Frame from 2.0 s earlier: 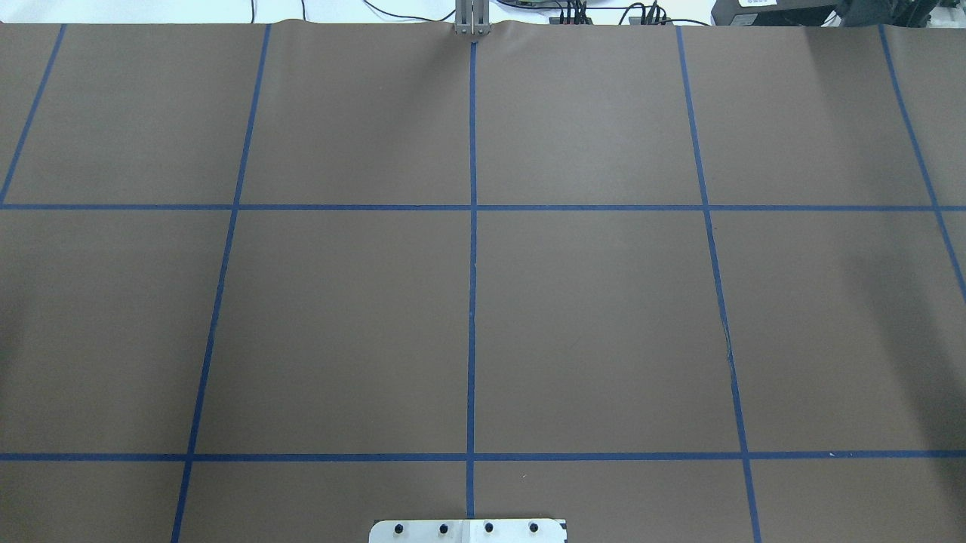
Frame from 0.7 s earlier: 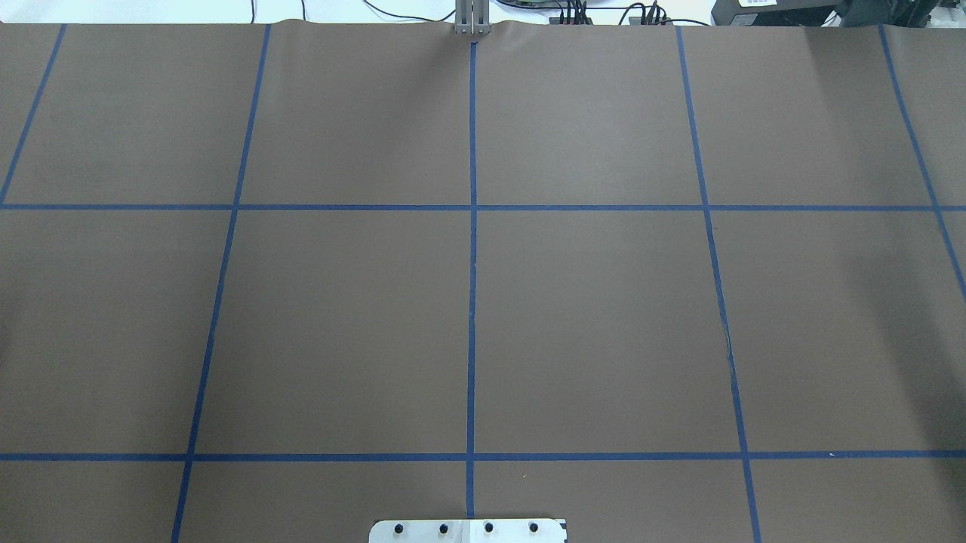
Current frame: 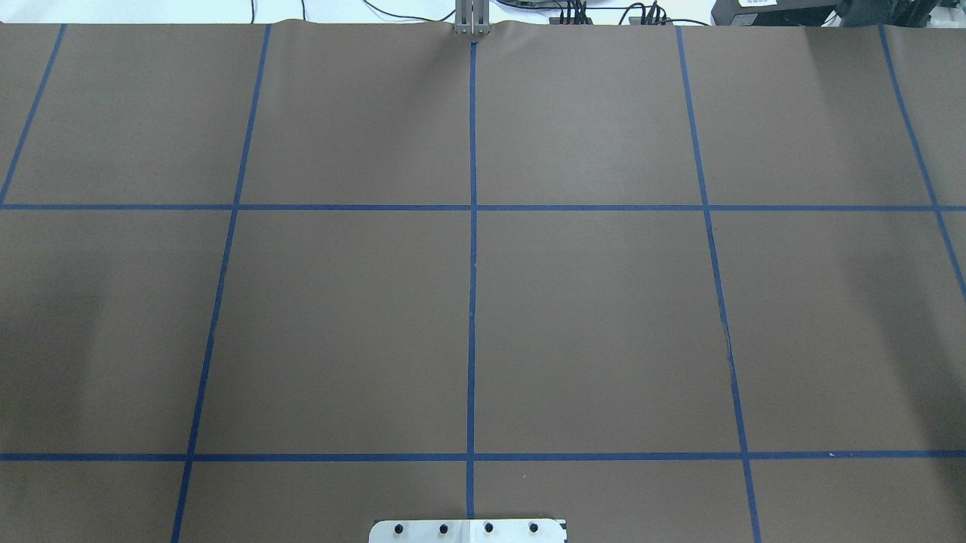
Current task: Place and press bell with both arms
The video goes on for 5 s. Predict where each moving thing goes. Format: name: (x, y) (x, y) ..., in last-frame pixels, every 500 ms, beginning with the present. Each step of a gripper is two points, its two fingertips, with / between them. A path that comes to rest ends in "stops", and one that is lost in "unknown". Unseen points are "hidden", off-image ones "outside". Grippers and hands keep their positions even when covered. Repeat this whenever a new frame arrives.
light blue bell: hidden hidden hidden hidden (446, 265) (461, 278) (467, 282) (471, 285) stops
robot's left gripper: outside outside (126, 291)/(172, 282) (346, 257)/(390, 249) (425, 268)/(464, 260) (441, 281)/(479, 274) (447, 286)/(484, 279) (449, 287)/(489, 280) (447, 280)/(501, 271) (418, 248)/(474, 235) (293, 241)/(350, 223)
robot's right gripper: outside outside outside outside (954, 269)/outside (951, 268)/outside (950, 267)/outside (945, 263)/outside (925, 254)/(963, 235) (806, 205)/(855, 195) (629, 220)/(675, 219)

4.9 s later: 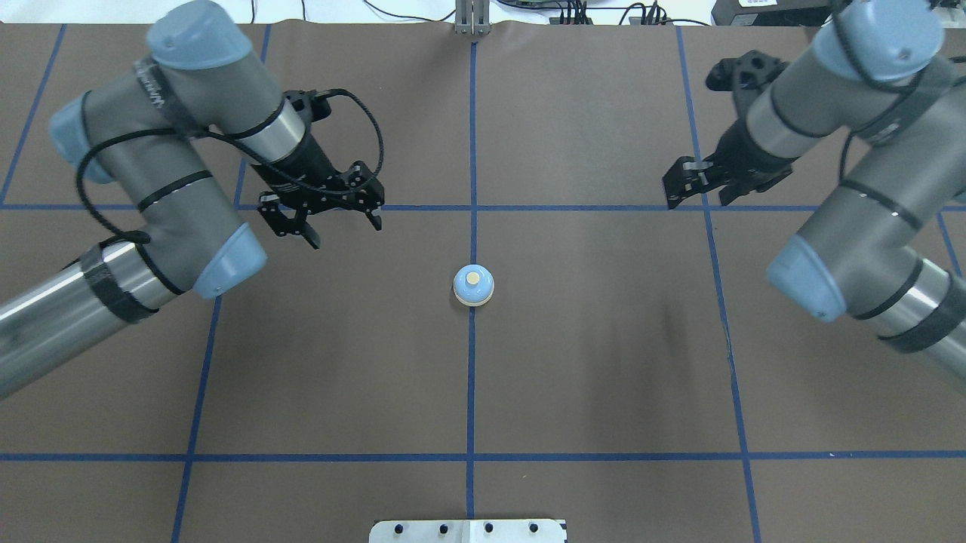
robot's left gripper: (319, 242)/(375, 225) (192, 244)/(248, 228) (145, 253)/(202, 240) (144, 254)/(201, 240) (143, 254)/(201, 241) (144, 253)/(202, 240) (140, 251)/(197, 239) (58, 241)/(113, 240) outside outside outside
robot's right gripper: (663, 210)/(710, 207) (540, 251)/(547, 252) (464, 262)/(464, 262) (470, 276)/(470, 276) (468, 281)/(468, 281) (488, 258)/(488, 258) (597, 240)/(597, 240) (804, 211)/(804, 211) outside outside outside

